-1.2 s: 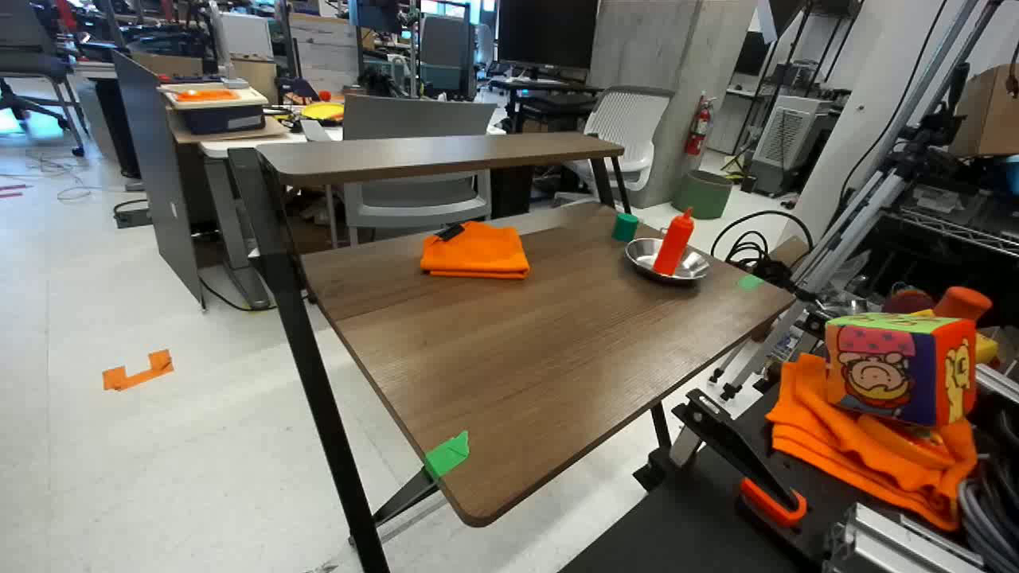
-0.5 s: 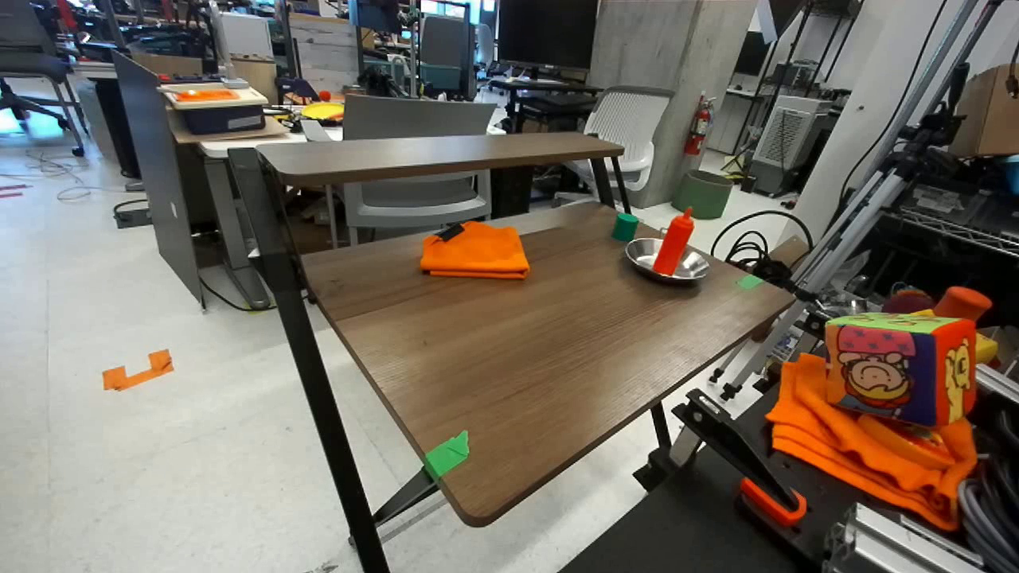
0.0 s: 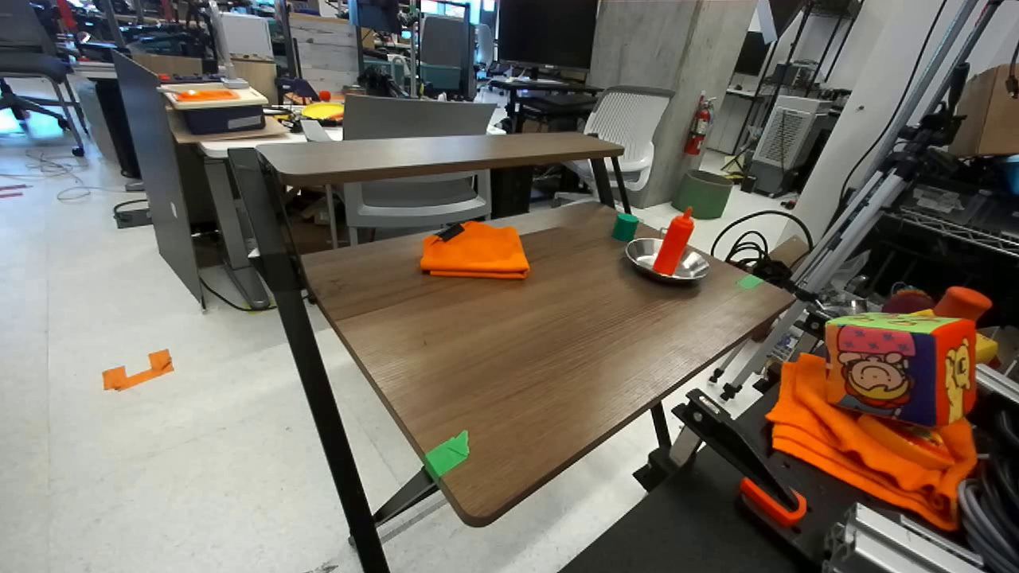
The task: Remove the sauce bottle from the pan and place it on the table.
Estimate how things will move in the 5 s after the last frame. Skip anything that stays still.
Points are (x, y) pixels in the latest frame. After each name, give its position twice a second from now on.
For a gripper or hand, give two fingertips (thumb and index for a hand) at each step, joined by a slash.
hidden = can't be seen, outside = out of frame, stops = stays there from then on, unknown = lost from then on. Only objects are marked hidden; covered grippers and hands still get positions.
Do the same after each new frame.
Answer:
red sauce bottle: (673, 244) (673, 244) (673, 244) (673, 244) (673, 244) (673, 244) (673, 244) (664, 226) (643, 189) (603, 190) (640, 266)
human hand: outside outside outside (1002, 214)/(996, 223) (1006, 244)/(1001, 254) (1005, 264)/(1001, 275) (1005, 267)/(1000, 278) (1006, 261)/(1001, 272) outside outside outside
gripper: outside outside (814, 55)/(787, 41) (750, 135)/(717, 134) (728, 180)/(694, 187) (716, 205)/(683, 217) (699, 224)/(673, 235) (684, 230)/(670, 236) (658, 175)/(644, 178) (617, 178)/(602, 178) (653, 254)/(643, 260)

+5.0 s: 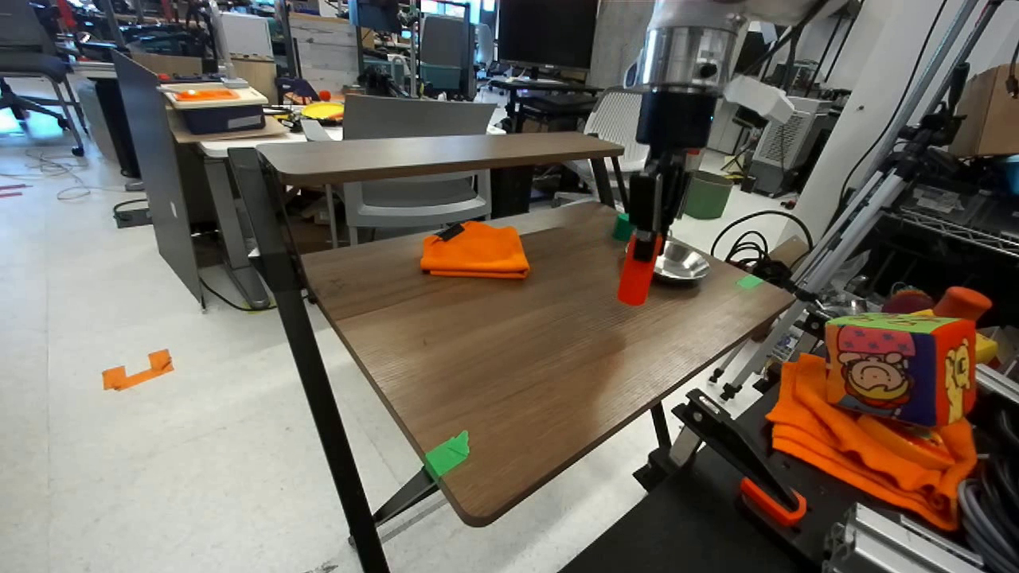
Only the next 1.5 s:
red sauce bottle: (640, 266) (668, 291) (678, 293) (678, 293)
gripper: (653, 254)/(643, 260) (680, 280)/(673, 291) (700, 282)/(688, 304) (750, 222)/(732, 244)

